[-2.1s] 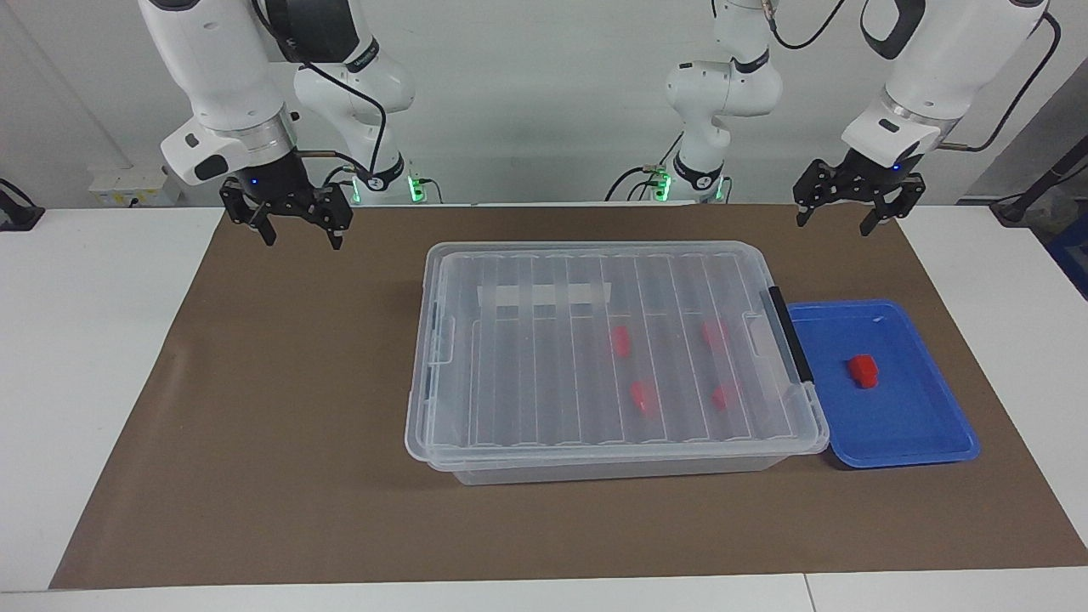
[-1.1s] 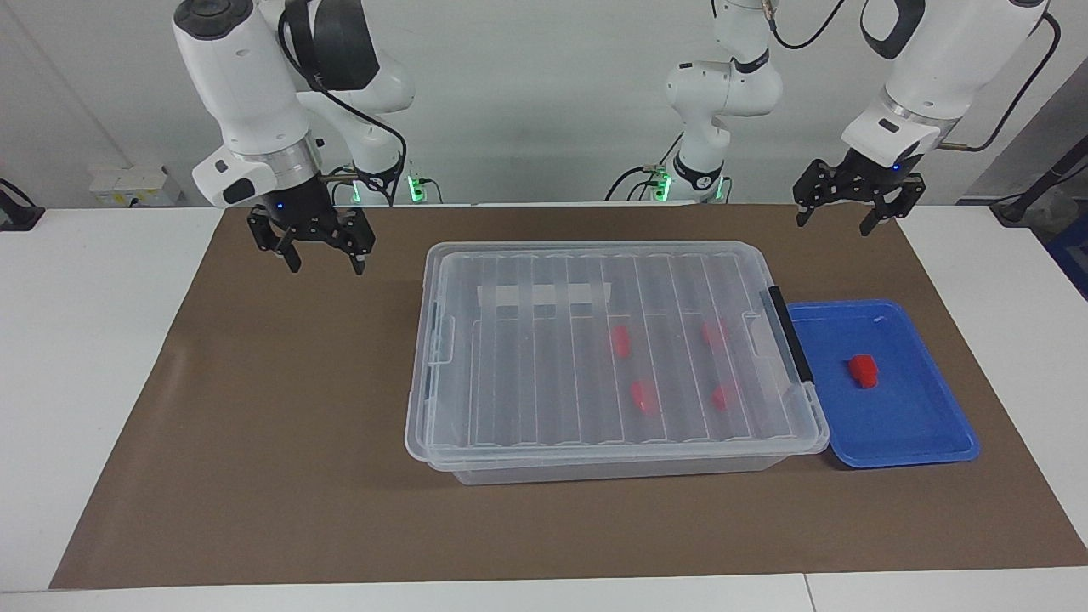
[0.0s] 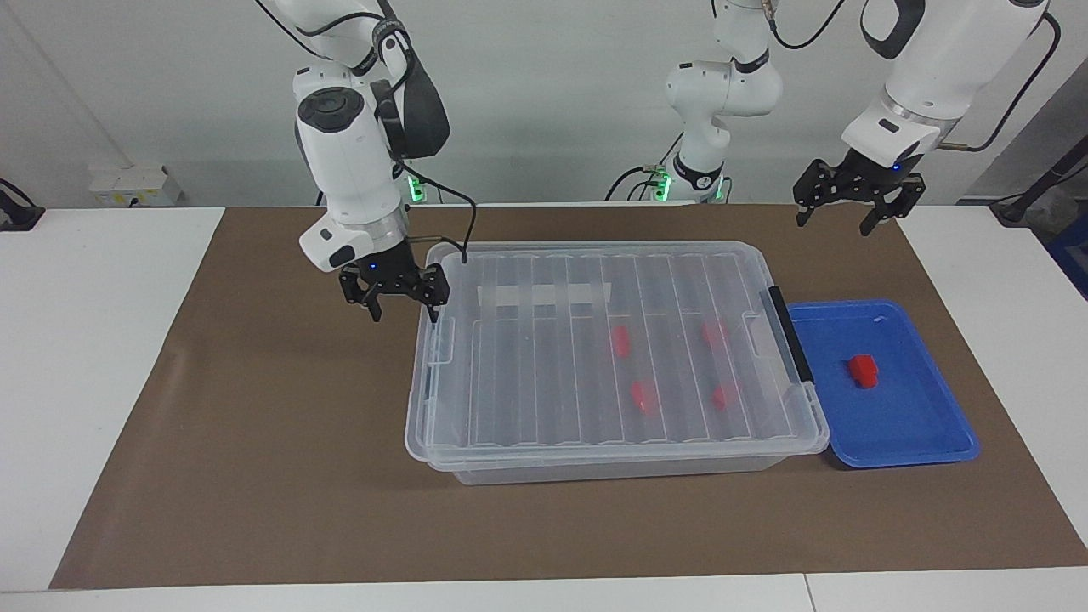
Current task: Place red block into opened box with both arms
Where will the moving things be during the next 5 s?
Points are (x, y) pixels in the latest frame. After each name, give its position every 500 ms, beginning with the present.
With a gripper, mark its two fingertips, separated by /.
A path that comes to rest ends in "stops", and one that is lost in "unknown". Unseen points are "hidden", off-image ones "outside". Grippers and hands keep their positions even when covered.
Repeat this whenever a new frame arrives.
clear plastic lid: (612, 352) (611, 352) (605, 352) (574, 352) (537, 352) (501, 354) (484, 354) (474, 354) (467, 354) stops
red block: (864, 369) (864, 369) (864, 369) (864, 369) (864, 369) (864, 369) (864, 369) (865, 370) (867, 370) (880, 352) (871, 308)
robot's left gripper: (805, 222)/(864, 230) (805, 222)/(864, 230) (805, 222)/(864, 230) (805, 222)/(863, 230) (880, 240)/(938, 240) (864, 315)/(915, 312) (876, 342)/(923, 337) (843, 369)/(888, 365) (855, 372)/(872, 371) (862, 353)/(879, 352) (880, 288)/(897, 284)
robot's right gripper: (380, 318)/(432, 319) (377, 322)/(429, 324) (372, 323)/(424, 325) (343, 326)/(397, 323) (310, 329)/(364, 322) (276, 332)/(332, 322) (260, 333)/(316, 322) (250, 333)/(306, 321) (247, 333)/(303, 321) (244, 333)/(301, 321) (241, 310)/(301, 301)

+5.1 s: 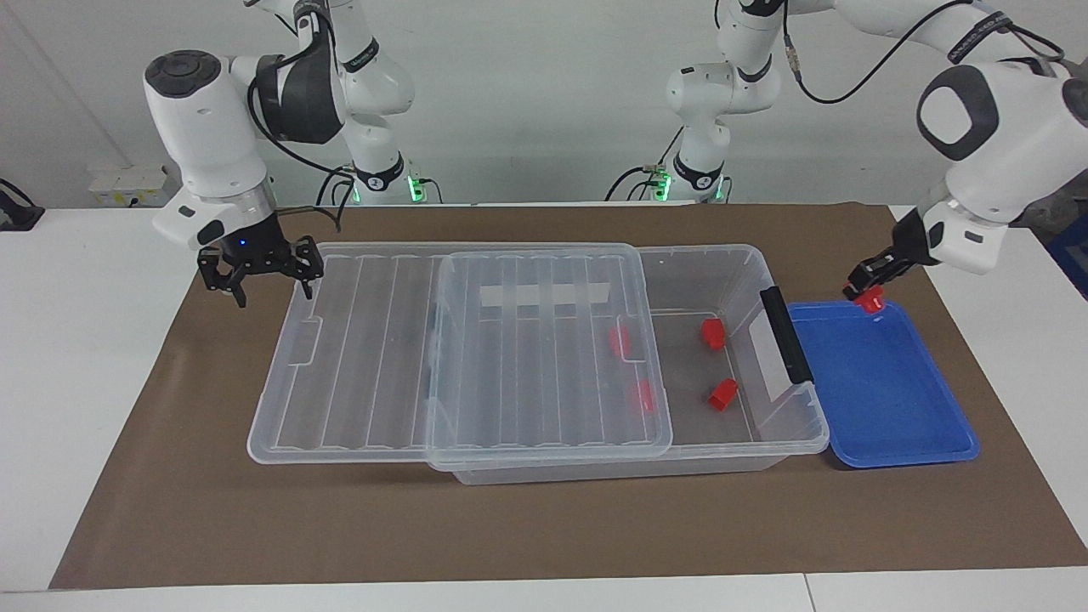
red block: (869, 299) (782, 322) (716, 338) (697, 343) (682, 359) stops
robot's left gripper: (858, 293)/(873, 288) (733, 333)/(743, 322) (693, 338)/(703, 330) (676, 350)/(687, 343) (669, 365)/(680, 357) (670, 367)/(685, 357) (678, 359)/(705, 338) (727, 303)/(760, 285) (845, 248)/(887, 242) (834, 238)/(889, 234) (849, 230)/(905, 227)
robot's right gripper: (245, 304)/(306, 296) (264, 268)/(327, 266) (266, 254)/(326, 256) (266, 251)/(326, 254) (262, 252)/(322, 256) (260, 252)/(321, 256) (257, 253)/(317, 257) (261, 285)/(281, 286) (244, 328)/(244, 328) (232, 338)/(232, 338) (255, 340)/(256, 340)

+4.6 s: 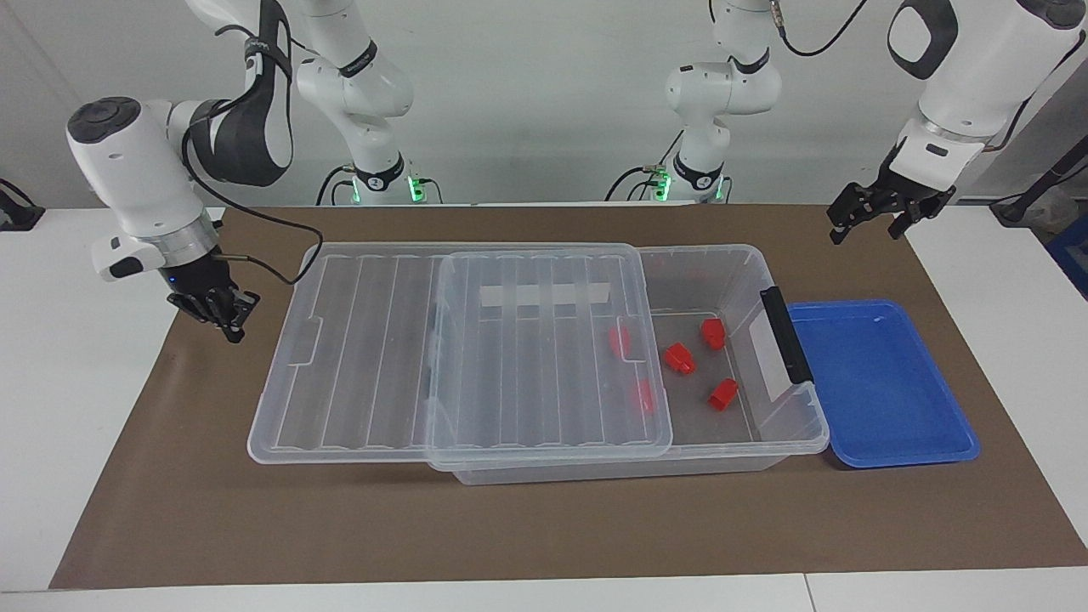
clear plastic lid: (464, 354) (465, 354) (474, 354) (495, 354) (530, 352) (563, 352) (585, 352) (585, 352) (585, 352) (585, 352) (600, 352)
robot's left gripper: (839, 239)/(893, 234) (850, 219)/(908, 218) (852, 204)/(913, 205) (842, 205)/(904, 208) (816, 203)/(878, 209) (804, 195)/(866, 203) stops
robot's right gripper: (237, 338)/(237, 338) (259, 342)/(260, 342) (278, 344)/(278, 344) (301, 344)/(301, 344) (335, 341)/(336, 341) (379, 335)/(379, 335) (391, 333)/(392, 333) (408, 330)/(409, 330) (367, 339)/(367, 339) (380, 346)/(380, 346) (403, 343)/(404, 343)

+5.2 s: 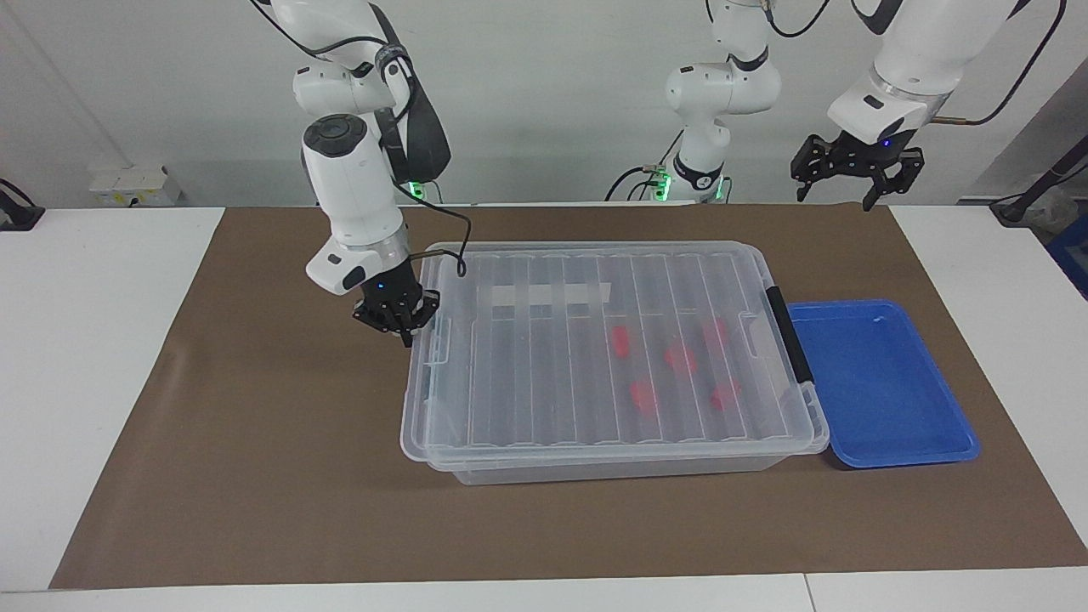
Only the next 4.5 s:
robot's right gripper: (410, 343)/(410, 343) (414, 343)/(415, 343) (385, 338)/(386, 338) (341, 299)/(341, 299) (312, 268)/(313, 268) (291, 263)/(319, 264) (264, 254)/(325, 259) (264, 251)/(324, 255) (268, 248)/(327, 252) (258, 245)/(318, 250)

